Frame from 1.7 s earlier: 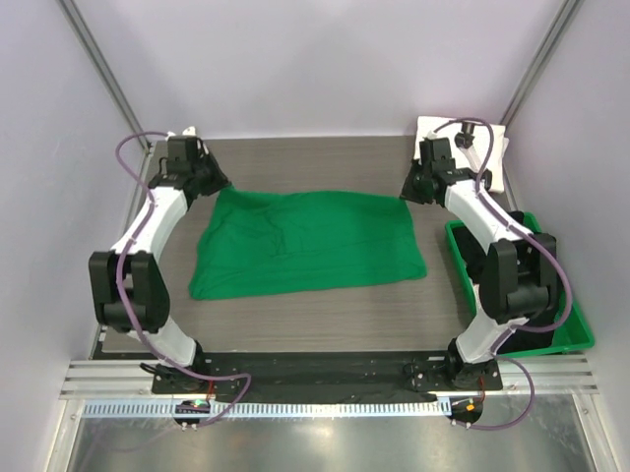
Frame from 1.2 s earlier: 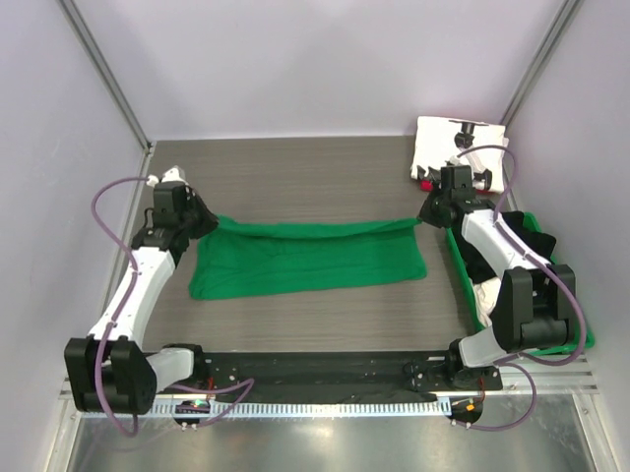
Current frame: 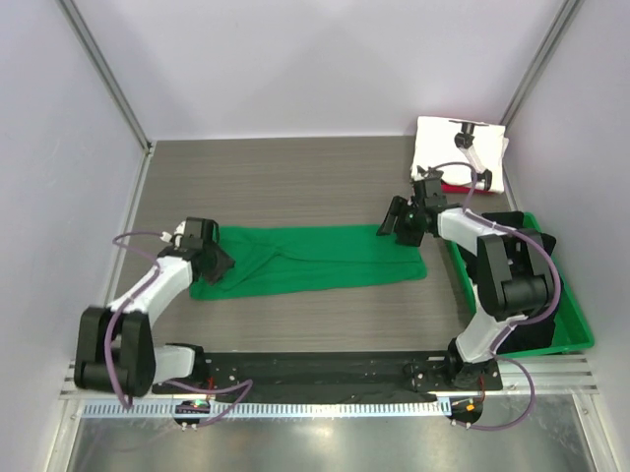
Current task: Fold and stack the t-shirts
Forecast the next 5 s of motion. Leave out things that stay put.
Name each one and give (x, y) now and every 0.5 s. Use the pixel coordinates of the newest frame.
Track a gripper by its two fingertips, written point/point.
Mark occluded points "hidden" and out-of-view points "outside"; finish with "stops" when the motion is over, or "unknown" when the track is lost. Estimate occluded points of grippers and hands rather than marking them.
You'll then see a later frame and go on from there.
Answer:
green t-shirt: (307, 260) (311, 257) (315, 262) (316, 264) (315, 264) (315, 264) (314, 261) (313, 255) (310, 238) (309, 226) (308, 225)
robot's left gripper: (222, 274)/(230, 265) (244, 226)/(251, 219) (312, 191)/(336, 187) (266, 244)/(291, 238) (272, 331)/(295, 327) (276, 353)/(293, 348) (293, 353)/(293, 353) (287, 330)/(288, 330) (274, 270)/(274, 270) (273, 236)/(273, 236) (274, 233)/(274, 233)
robot's right gripper: (379, 233)/(397, 241) (368, 269)/(386, 277) (320, 320)/(340, 321) (339, 283)/(357, 287) (353, 344)/(370, 347) (354, 347)/(362, 349) (359, 347)/(359, 348) (356, 332)/(356, 332) (354, 273)/(355, 273) (349, 235)/(349, 235) (346, 234)/(346, 234)

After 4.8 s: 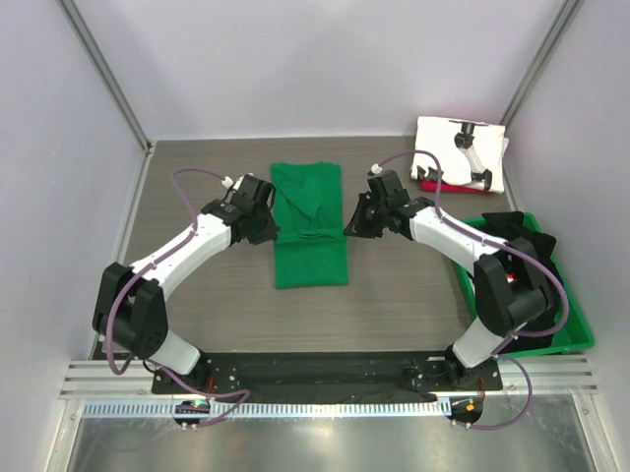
green t-shirt: (308, 225) (308, 224) (308, 224) (308, 224) (308, 224) (311, 229) (314, 234) (315, 255) (314, 237) (311, 231) (312, 226)
robot's left gripper: (273, 235)/(273, 235) (271, 226)/(277, 223) (254, 231)/(271, 221) (258, 279)/(277, 268) (266, 283)/(281, 273) (273, 285)/(282, 279) (284, 283)/(284, 282) (287, 300)/(288, 300) (280, 255)/(280, 254) (275, 207)/(275, 207) (281, 190)/(283, 189)
robot's right gripper: (347, 232)/(348, 232) (339, 220)/(353, 225) (350, 232)/(368, 238) (344, 275)/(360, 282) (342, 274)/(350, 277) (345, 277)/(347, 277) (348, 281)/(348, 281) (349, 304)/(349, 304) (351, 251)/(351, 251) (353, 211)/(353, 211) (347, 195)/(355, 199)

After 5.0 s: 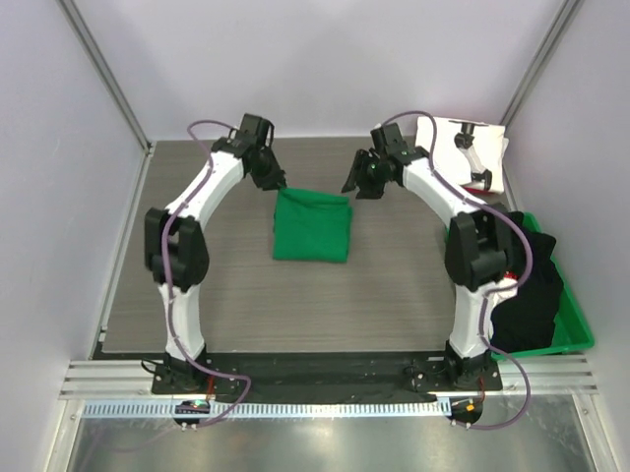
green t-shirt: (312, 225) (312, 225) (312, 225) (306, 227) (318, 262) (351, 240) (395, 180) (422, 145) (437, 139) (448, 148) (455, 151)
robot's left gripper: (280, 187)/(285, 184) (261, 211)/(278, 200) (232, 255)/(252, 247) (214, 274)/(236, 266) (214, 275)/(237, 266) (213, 273)/(235, 264) (213, 272)/(235, 264) (215, 275)/(237, 267) stops
robot's right gripper: (344, 191)/(357, 197) (343, 193)/(366, 201) (338, 221)/(359, 229) (333, 228)/(333, 228) (345, 257)/(345, 257) (372, 227)/(373, 227) (404, 170)/(405, 170) (426, 133)/(427, 132) (454, 120)/(455, 120) (477, 132)/(484, 133) (475, 128)/(500, 138)

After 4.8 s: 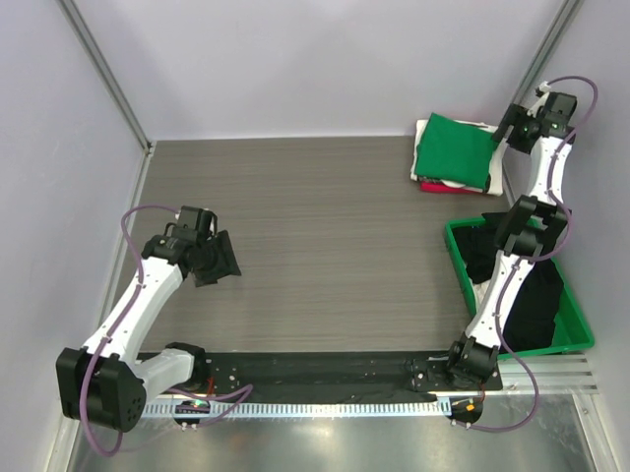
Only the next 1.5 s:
robot's right gripper: (489, 137)/(513, 146) (422, 109)/(451, 115) (358, 233)/(385, 235) (365, 260)/(391, 269)

